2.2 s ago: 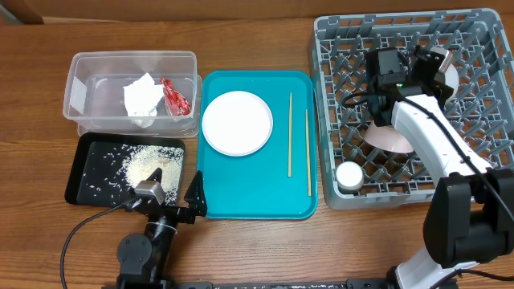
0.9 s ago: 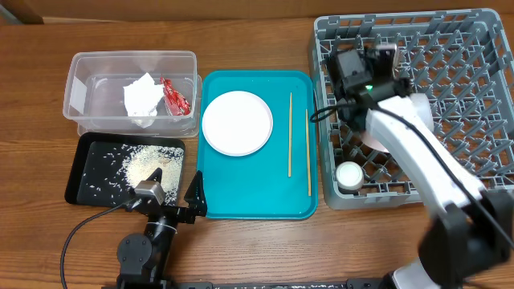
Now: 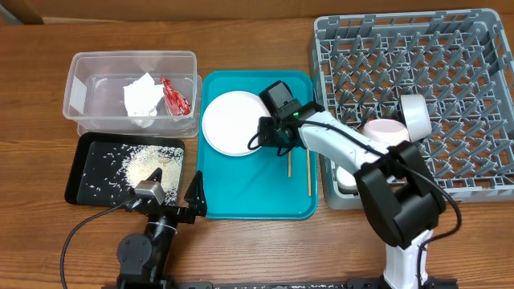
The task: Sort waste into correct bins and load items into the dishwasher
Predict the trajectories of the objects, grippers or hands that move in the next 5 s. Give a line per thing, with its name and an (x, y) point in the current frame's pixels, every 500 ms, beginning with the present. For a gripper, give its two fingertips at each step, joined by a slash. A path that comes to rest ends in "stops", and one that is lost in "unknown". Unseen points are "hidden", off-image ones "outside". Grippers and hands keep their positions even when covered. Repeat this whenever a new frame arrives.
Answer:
pale pink plate: (237, 123) (243, 126) (362, 26) (373, 48) (369, 78) (368, 83) stops
wooden chopstick: (290, 134) (290, 134) (290, 134) (290, 134) (290, 134) (289, 135) (290, 139) (319, 117) (336, 110) stops
robot's right gripper: (264, 136)/(274, 137) (283, 123)/(283, 123) (403, 56)/(403, 56) (396, 66)/(399, 66) (299, 99)/(327, 90) (275, 141)/(291, 137) (289, 152)/(289, 152) (338, 73)/(339, 73) (320, 108)/(343, 103) (283, 143)/(304, 139) (300, 151)/(312, 149)

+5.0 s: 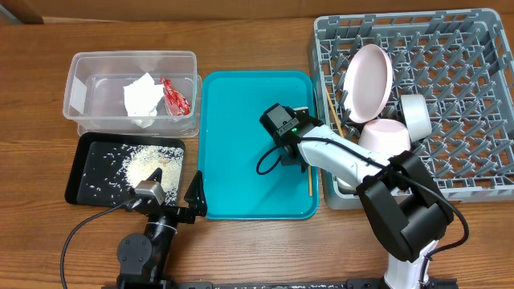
wooden chopstick: (308, 153) (302, 128) (296, 103) (336, 102) (332, 112) stops
robot's right gripper: (300, 151)/(312, 149) (299, 159)/(300, 159) (300, 107)/(300, 106) (332, 93)/(352, 88) (297, 100)/(343, 83) (331, 156)/(380, 128) (400, 142)/(458, 134) (374, 161)/(421, 155) (361, 164)/(403, 156) (359, 167)/(400, 160) (359, 167)/(400, 160)

